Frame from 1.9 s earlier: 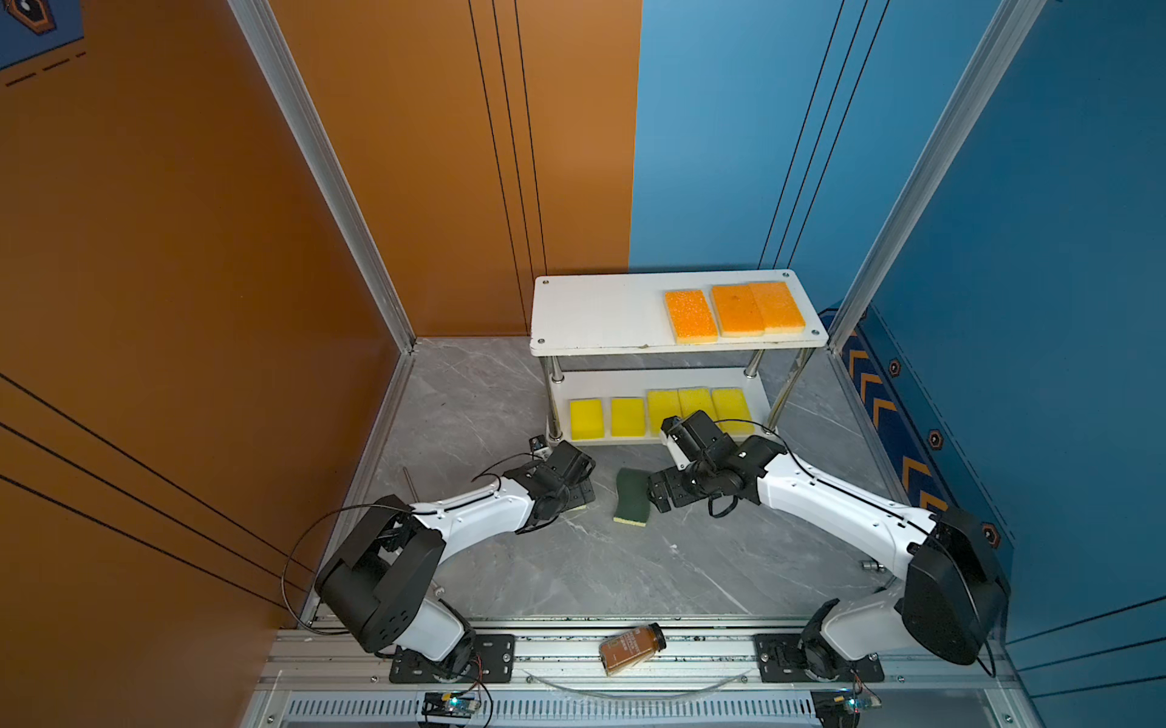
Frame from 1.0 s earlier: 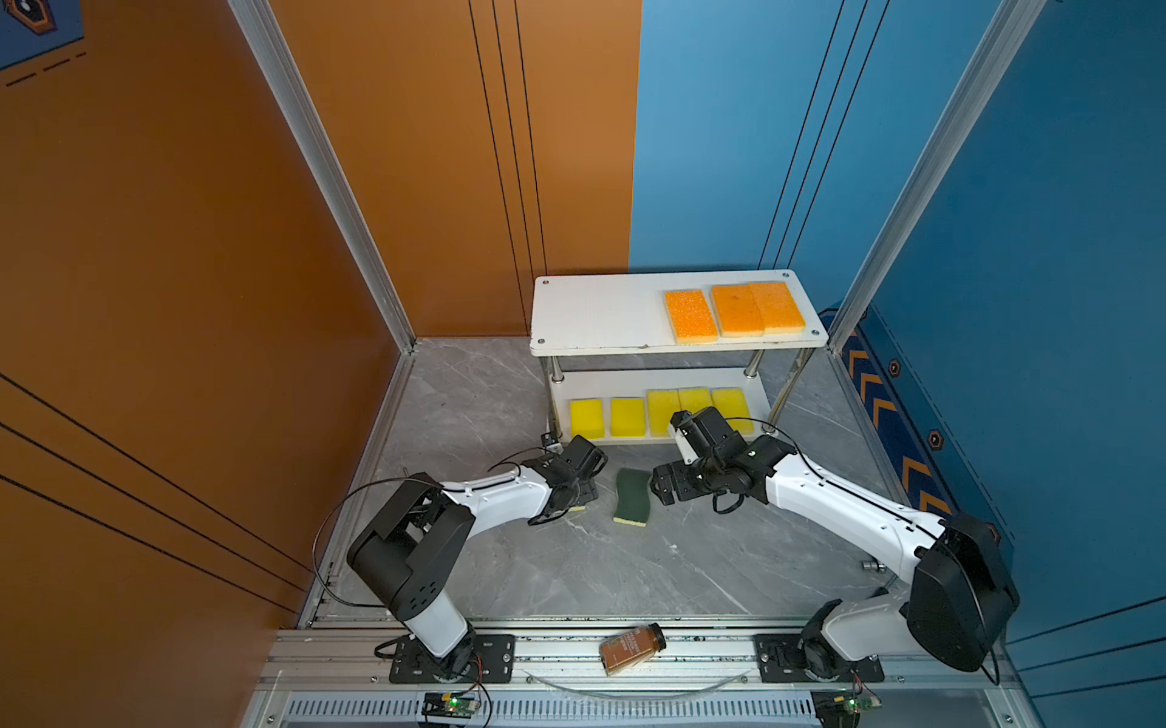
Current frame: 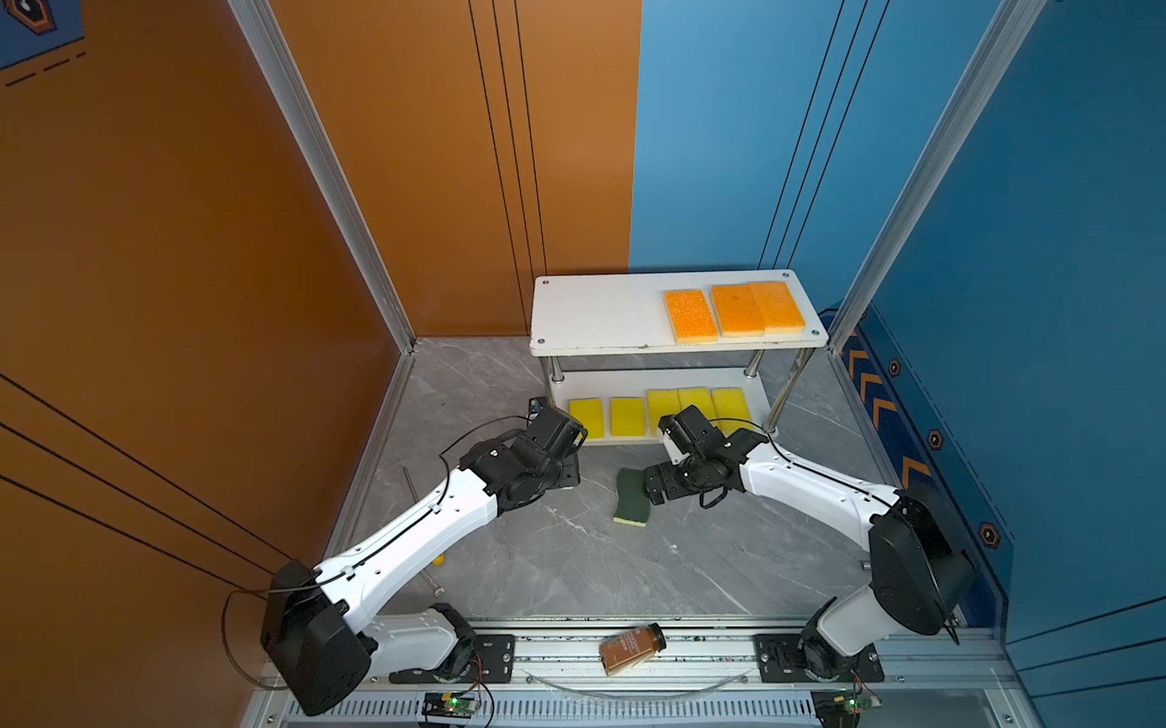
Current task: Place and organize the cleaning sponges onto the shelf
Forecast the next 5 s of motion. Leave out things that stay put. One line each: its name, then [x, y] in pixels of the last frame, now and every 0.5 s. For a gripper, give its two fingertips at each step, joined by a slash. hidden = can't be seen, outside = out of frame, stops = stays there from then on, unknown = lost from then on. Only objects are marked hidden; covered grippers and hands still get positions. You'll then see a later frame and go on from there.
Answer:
green and yellow scouring sponge: hidden hidden [556, 359] [612, 316] [639, 303] hidden hidden hidden hidden hidden hidden
robot's left gripper: [546, 466]/[574, 463] [533, 416]/[561, 414] [542, 380]/[572, 380] [593, 334]/[624, 335] [624, 321]/[656, 321] [628, 316]/[659, 314] [624, 315]/[655, 312] [619, 315]/[653, 310] [617, 316]/[658, 309] stops
robot's right gripper: [646, 491]/[687, 480] [643, 497]/[683, 485] [642, 500]/[682, 487] [643, 503]/[683, 491] [643, 515]/[683, 502] stops

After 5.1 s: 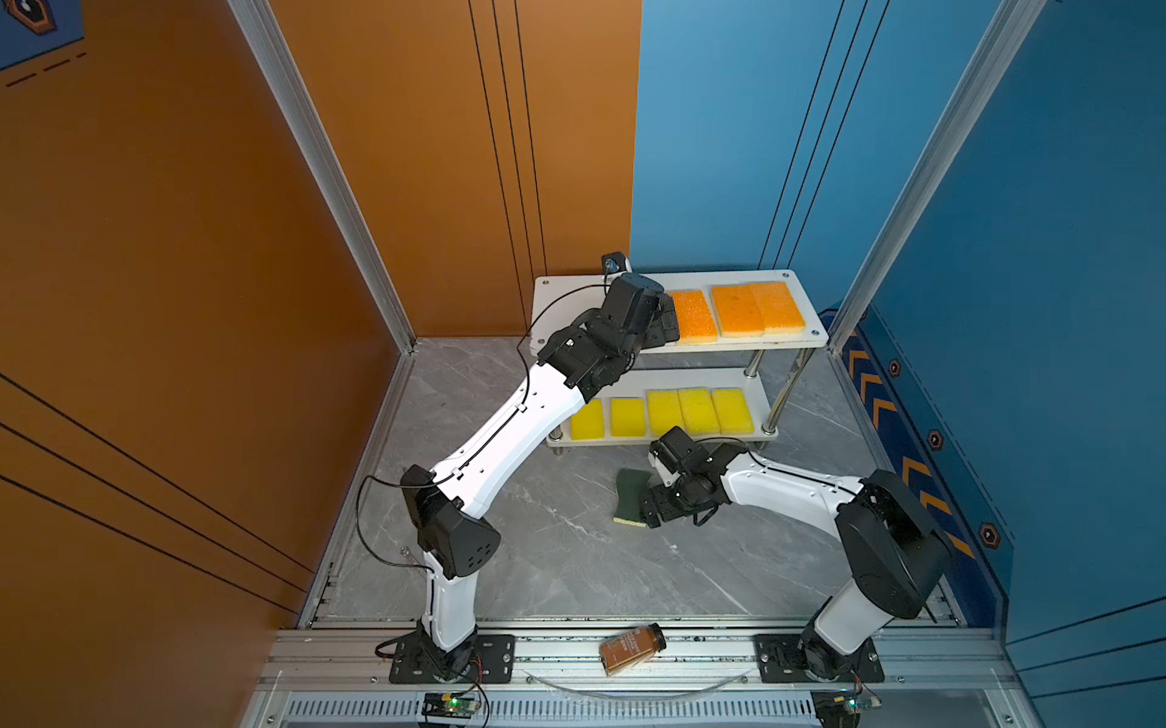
robot's left gripper: [614, 317]/[666, 307] [622, 319]/[674, 309] [626, 320]/[678, 311] [611, 310]/[666, 302] [569, 364]/[625, 367] [556, 469]/[605, 478] [576, 487]/[622, 492] [604, 489]/[649, 495] [614, 496]/[658, 503] [613, 503]/[655, 510] [624, 505]/[647, 509]
robot's right gripper: [644, 516]/[684, 503] [644, 516]/[684, 503] [644, 516]/[684, 503] [636, 501]/[676, 494] [634, 491]/[673, 489] [663, 475]/[704, 477] [688, 473]/[729, 480] [700, 476]/[741, 487] stops

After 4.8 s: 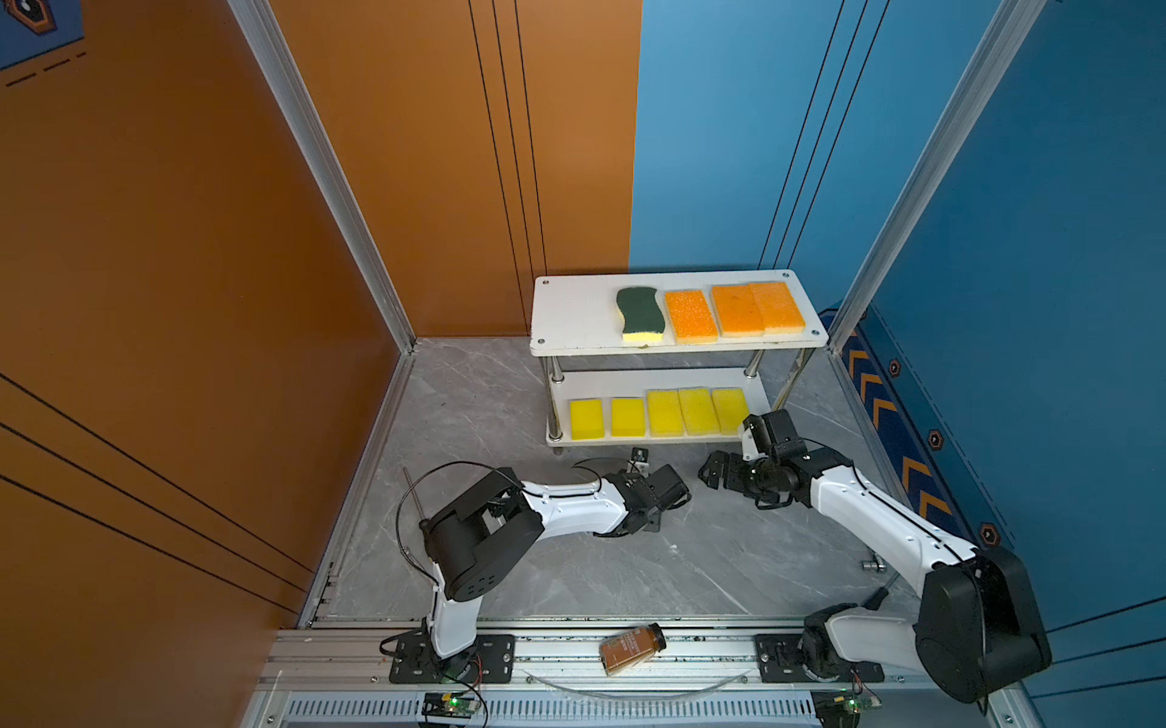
green and yellow scouring sponge: hidden hidden hidden hidden [576, 282] [583, 293] [581, 299] [580, 300] [579, 301] [580, 304] [581, 310]
robot's left gripper: [620, 505]/[649, 510] [622, 490]/[648, 494] [570, 422]/[599, 424] [544, 343]/[575, 342] [567, 300]/[595, 299] [571, 310]/[599, 308] [570, 316]/[599, 312] [569, 318]/[599, 314] stops

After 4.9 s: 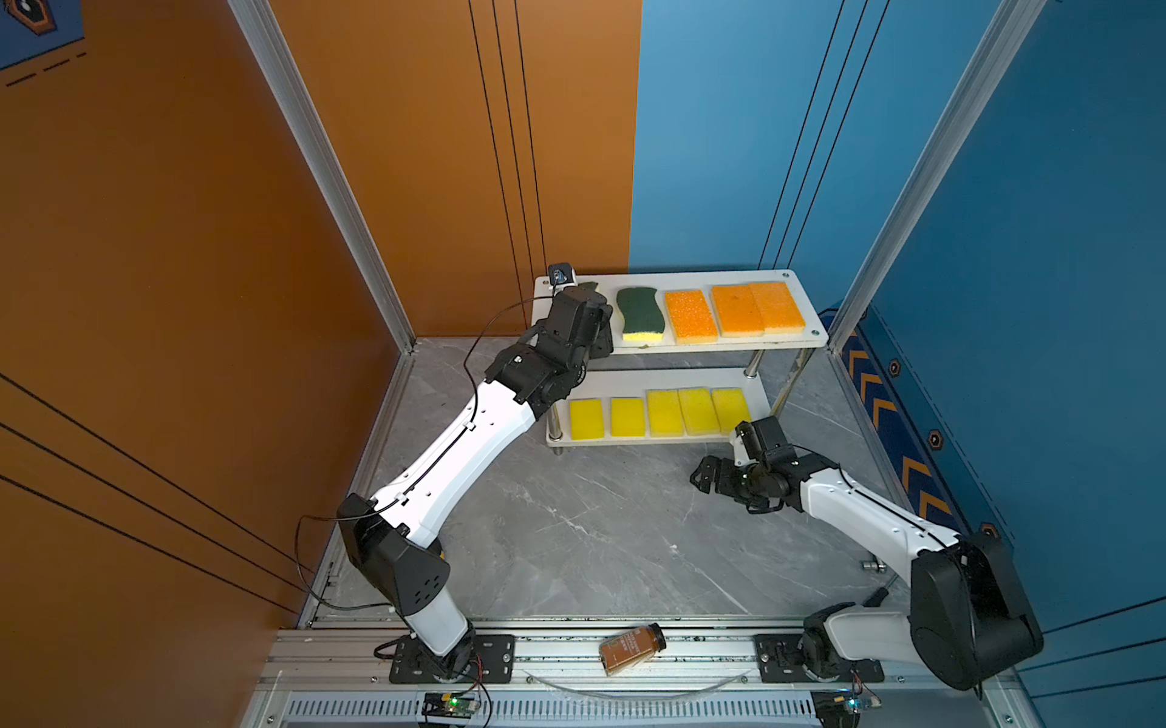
robot's left gripper: [563, 324]/[600, 318] [561, 325]/[608, 318] [558, 325]/[606, 315] [564, 325]/[612, 313] [565, 325]/[614, 312] [565, 326]/[615, 312] [568, 326]/[617, 313] [564, 330]/[613, 317] [548, 336]/[602, 326] [513, 368]/[569, 364] [487, 407]/[538, 404]
robot's right gripper: [693, 480]/[733, 492] [693, 480]/[733, 492] [693, 480]/[733, 493] [693, 480]/[733, 493] [693, 480]/[733, 493] [693, 480]/[733, 493] [693, 480]/[733, 493] [692, 478]/[732, 491] [696, 460]/[737, 468] [702, 451]/[744, 451] [761, 412]/[805, 418]

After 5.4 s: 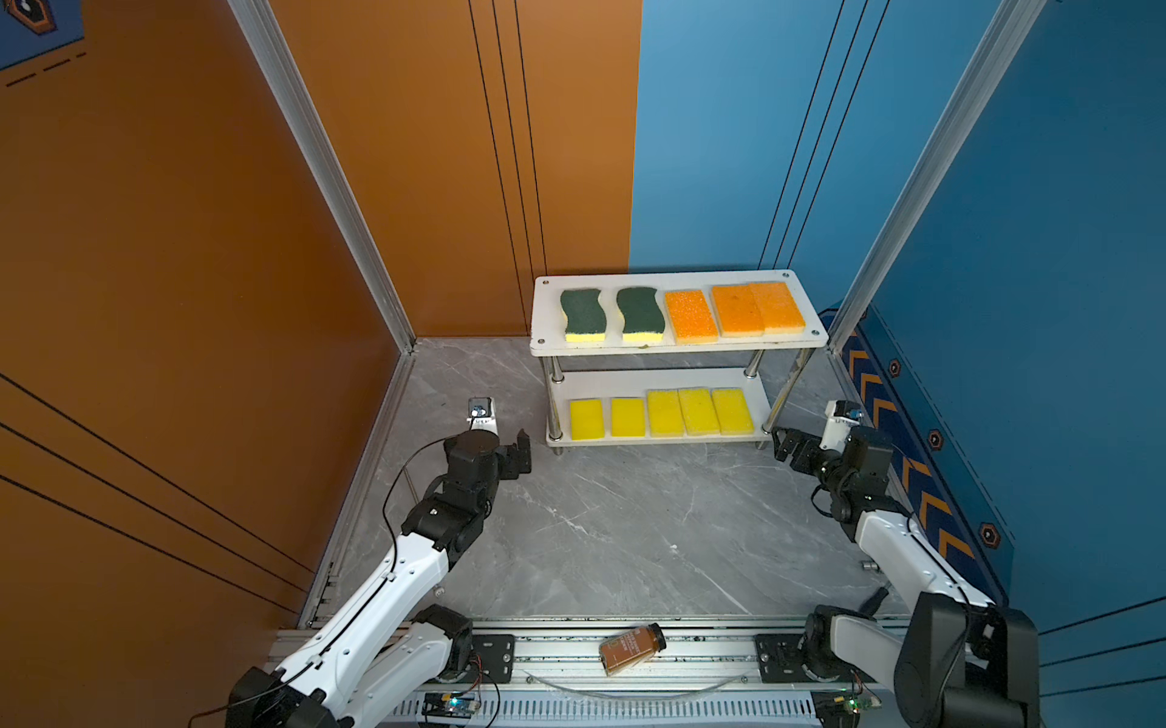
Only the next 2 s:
robot's left gripper: [471, 434]/[521, 433] [445, 459]/[494, 456] [446, 451]/[492, 448] [450, 438]/[494, 434] [460, 436]/[504, 435]

